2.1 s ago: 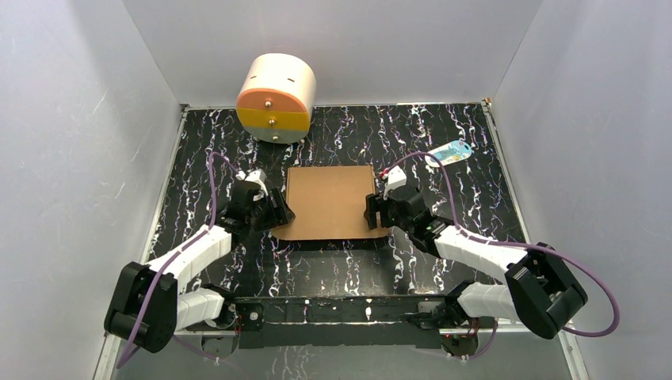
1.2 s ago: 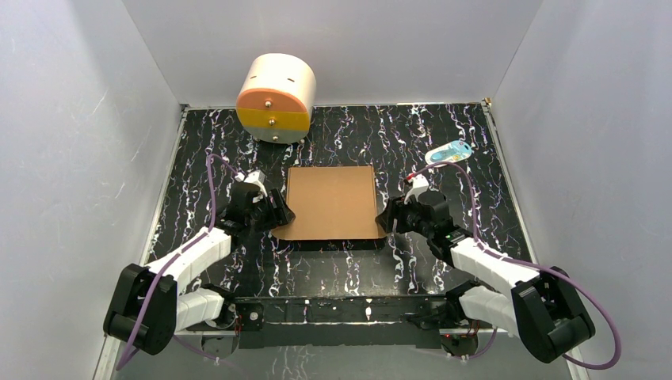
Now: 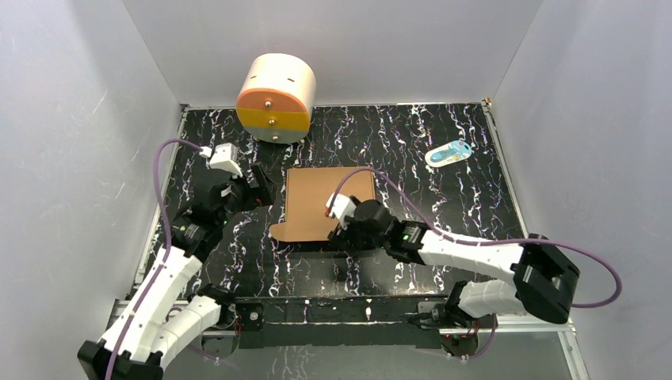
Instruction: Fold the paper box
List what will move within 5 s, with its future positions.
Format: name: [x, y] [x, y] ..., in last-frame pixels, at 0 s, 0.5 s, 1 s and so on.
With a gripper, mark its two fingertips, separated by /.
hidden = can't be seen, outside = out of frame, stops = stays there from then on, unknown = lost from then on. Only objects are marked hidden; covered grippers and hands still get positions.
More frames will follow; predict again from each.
brown cardboard box: [331, 204] [331, 204] [330, 204] [327, 204] [321, 205] [318, 202] [318, 192] [318, 184] stops
robot's left gripper: [247, 187]/[275, 183] [224, 196]/[254, 189] [221, 197]/[250, 189] [222, 196]/[250, 188] [215, 171]/[245, 164] [215, 166]/[246, 162] [223, 176]/[253, 174] [223, 176]/[253, 175] [230, 159]/[259, 160] [242, 156]/[266, 159] [251, 157]/[269, 161]
robot's right gripper: [338, 240]/[351, 217] [334, 248]/[336, 226] [333, 235]/[333, 226] [332, 228]/[332, 228] [320, 216]/[320, 216] [325, 194]/[325, 194] [317, 170]/[317, 170] [320, 167]/[320, 159] [347, 155]/[355, 136] [365, 161]/[376, 148] [371, 157]/[375, 153]

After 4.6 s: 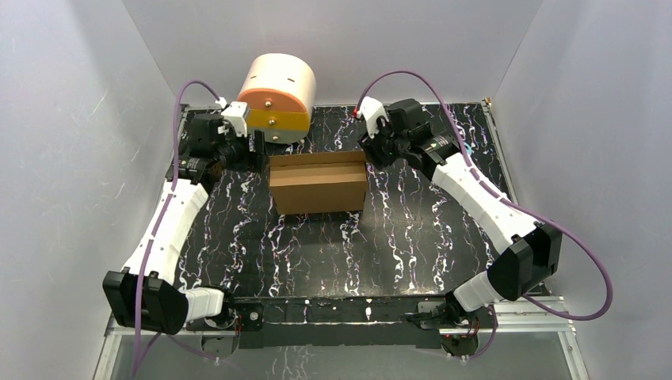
robot's left gripper: [244, 155]/[267, 158] [254, 158]/[269, 160] [264, 160]/[271, 160] [258, 161]/[270, 160] [257, 164]/[266, 165] [257, 166]/[265, 168] [266, 167]/[268, 167] stops
robot's right gripper: [367, 158]/[377, 147] [370, 157]/[374, 154] [370, 159]/[371, 159] [369, 159]/[370, 159] [369, 159]/[370, 159] [368, 159]/[369, 159] [367, 160]/[368, 160] [361, 160]/[362, 159] stops

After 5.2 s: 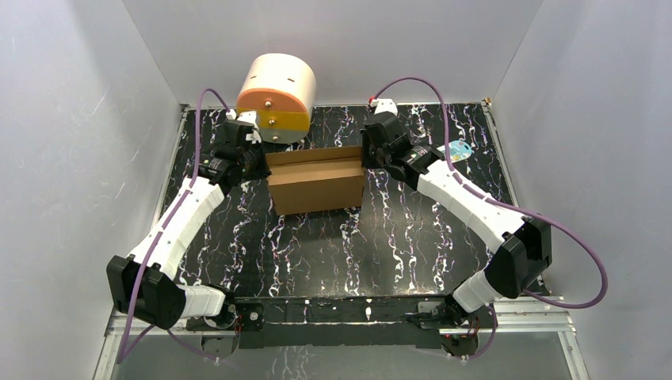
brown cardboard box: [315, 181] [315, 181] [316, 181] [317, 182] [318, 183] [318, 184] [317, 185] [316, 186] [317, 195] [317, 228] [316, 251]
robot's left gripper: [268, 169]/[269, 169] [267, 171]/[268, 171] [268, 172]/[268, 172] [268, 172]/[269, 172] [269, 175]/[271, 175] [256, 178]/[280, 175] [242, 161]/[261, 153] [261, 160]/[269, 157] [266, 178]/[275, 173] [264, 186]/[277, 179] [253, 205]/[272, 195]
robot's right gripper: [363, 156]/[364, 156] [363, 156]/[363, 156] [363, 156]/[363, 156] [363, 156]/[363, 156] [363, 158]/[364, 158] [358, 166]/[371, 164] [370, 140]/[384, 139] [362, 143]/[372, 142] [363, 169]/[372, 168] [362, 166]/[378, 162] [330, 243]/[342, 219]

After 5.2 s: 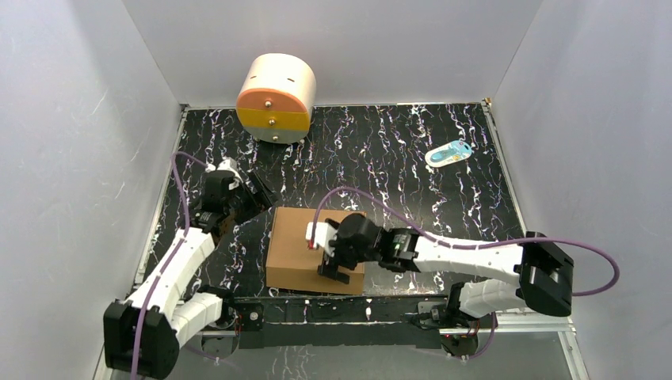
brown cardboard box: [316, 251] [314, 245] [314, 242] [314, 228] [305, 225] [304, 225] [304, 223] [301, 221] [298, 212] stops
robot's left gripper: [258, 208]/[277, 198] [274, 192]/[292, 184] [296, 196]/[310, 192] [296, 191]/[310, 188] [281, 181]/[300, 177] [287, 177]/[306, 172] [300, 184]/[317, 179] [306, 185]/[320, 180] [294, 178]/[307, 172] [278, 178]/[295, 169] [263, 202]/[281, 191]
robot's right gripper: [325, 273]/[330, 242] [319, 280]/[321, 248] [318, 272]/[321, 243] [323, 252]/[325, 232] [329, 237]/[340, 215] [351, 240]/[368, 227] [354, 240]/[364, 234] [347, 232]/[355, 225] [339, 215]/[347, 206] [336, 210]/[347, 197] [320, 250]/[331, 236]

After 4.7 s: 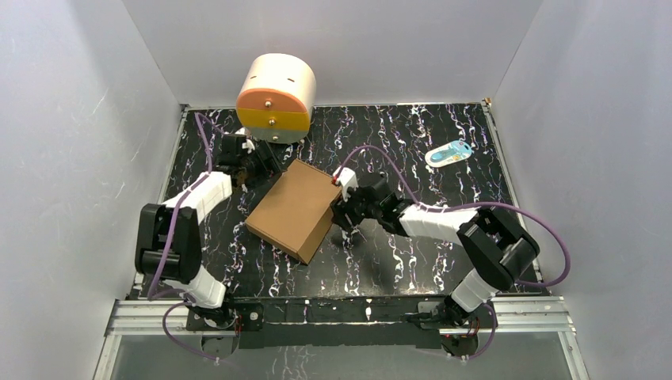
brown cardboard box: [296, 211] [299, 213] [301, 215] [304, 216] [305, 216] [304, 216] [305, 216] [306, 215] [304, 219] [304, 228] [306, 229]
robot's left gripper: [268, 179]/[285, 169] [266, 211]/[283, 199] [269, 215]/[283, 204] [275, 209]/[288, 199] [270, 221]/[289, 210] [265, 190]/[284, 178] [284, 189]/[301, 178] [290, 187]/[303, 177] [290, 188]/[304, 178] [295, 194]/[313, 188] [242, 169]/[266, 158]
robot's right gripper: [332, 221]/[343, 207] [315, 258]/[325, 244] [317, 257]/[323, 248] [318, 258]/[326, 248] [330, 250]/[343, 237] [361, 197]/[374, 192] [349, 191]/[360, 187] [344, 191]/[353, 186] [345, 193]/[350, 189] [352, 215]/[362, 207] [384, 188]/[414, 181]

